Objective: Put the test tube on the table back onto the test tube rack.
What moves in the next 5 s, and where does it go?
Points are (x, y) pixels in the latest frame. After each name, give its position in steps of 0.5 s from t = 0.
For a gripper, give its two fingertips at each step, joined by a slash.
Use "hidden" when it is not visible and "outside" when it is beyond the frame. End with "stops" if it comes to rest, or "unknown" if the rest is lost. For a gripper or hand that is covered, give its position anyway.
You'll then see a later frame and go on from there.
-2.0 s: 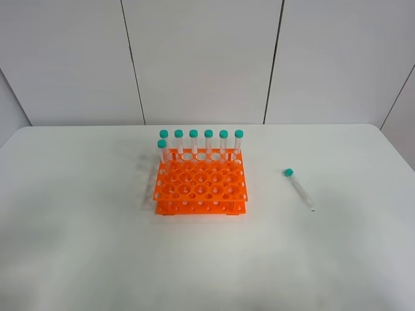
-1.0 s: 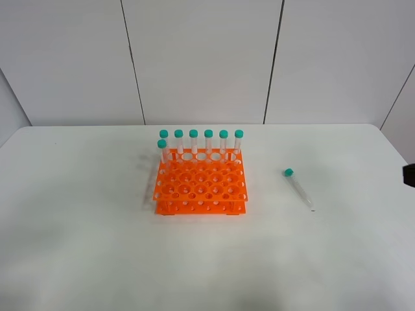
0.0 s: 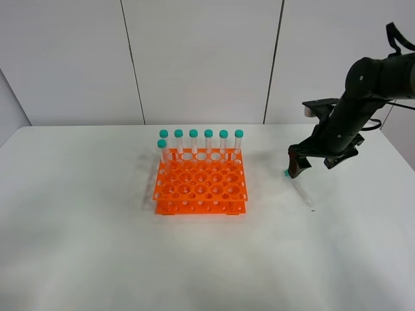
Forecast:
clear test tube with teal cap: (299, 188) (299, 188) (299, 188) (299, 188) (303, 176) (329, 140) (334, 143) (258, 159) (219, 168) (203, 172) (202, 168)
left gripper: outside outside outside outside outside outside outside outside outside (27, 162)/(24, 152) (131, 140)/(130, 134)
right gripper: (292, 178)/(329, 168) (284, 194)/(319, 185) (283, 197)/(316, 189) (291, 196)/(311, 192) (301, 184)/(312, 181) (326, 151)/(336, 147) (332, 156)/(340, 149) (259, 173)/(265, 165) (220, 182)/(225, 173) (205, 187)/(209, 177) (204, 184)/(208, 174)

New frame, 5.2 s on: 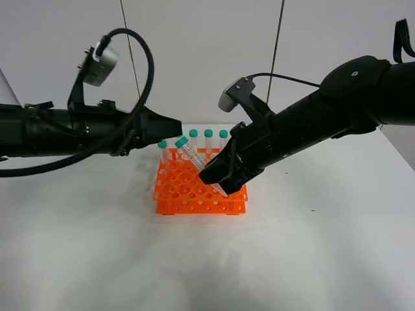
left gripper: (181, 130)/(180, 125) (201, 129)/(201, 123) (201, 130)/(201, 124) (199, 130)/(198, 125) (193, 130)/(193, 126) stops
right gripper: (204, 182)/(207, 172) (200, 179)/(205, 169) (197, 175)/(202, 166) (195, 174)/(201, 164) (195, 174)/(200, 164) (189, 167)/(203, 160) (242, 148)/(260, 141) (321, 136)/(359, 129) (352, 132)/(403, 128) (345, 134)/(395, 129) (352, 156)/(404, 149)

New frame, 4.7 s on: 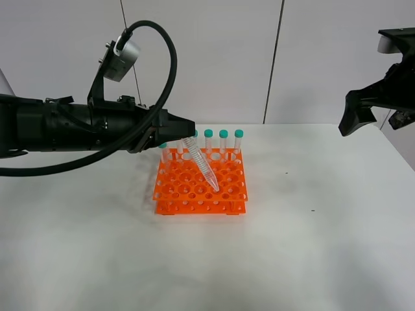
clear test tube with teal cap: (198, 161) (198, 161) (198, 161) (198, 161) (198, 158) (187, 123) (160, 106) (144, 110) (184, 126) (176, 130) (178, 142)
left gripper: (195, 130)/(194, 126) (195, 130)/(194, 126) (195, 130)/(194, 126) (195, 130)/(194, 126) (194, 128)/(193, 124) (177, 88)/(176, 83) (157, 92)/(156, 75) (150, 115)/(148, 91) (200, 127)/(194, 108) (193, 129)/(185, 113) (196, 141)/(187, 123)
right gripper: (343, 135)/(394, 129) (359, 173)/(413, 164) (409, 267)/(414, 262) outside outside outside outside outside outside outside outside

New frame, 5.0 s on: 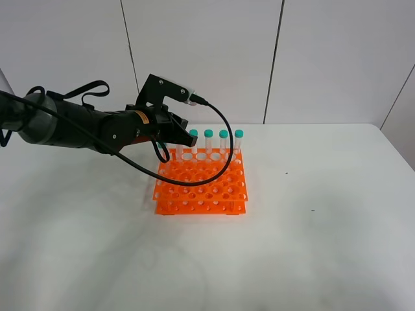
clear test tube with teal cap: (178, 142) (173, 140) (175, 138) (176, 139) (178, 149) (178, 155) stops
left gripper: (196, 141)/(187, 123) (189, 139)/(181, 122) (192, 134)/(182, 118) (193, 134)/(183, 119) (194, 145)/(184, 130) (196, 152)/(186, 137) (196, 151)/(186, 137) (196, 150)/(186, 137) (196, 148)/(185, 137) (195, 146)/(186, 135) (192, 134)/(183, 123)

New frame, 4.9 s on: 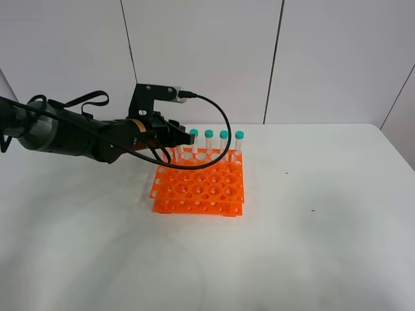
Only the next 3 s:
left gripper: (194, 139)/(185, 128) (180, 112)/(171, 97) (119, 134)/(143, 137) (78, 146)/(104, 144) (40, 169)/(70, 166) (9, 256)/(18, 248) outside

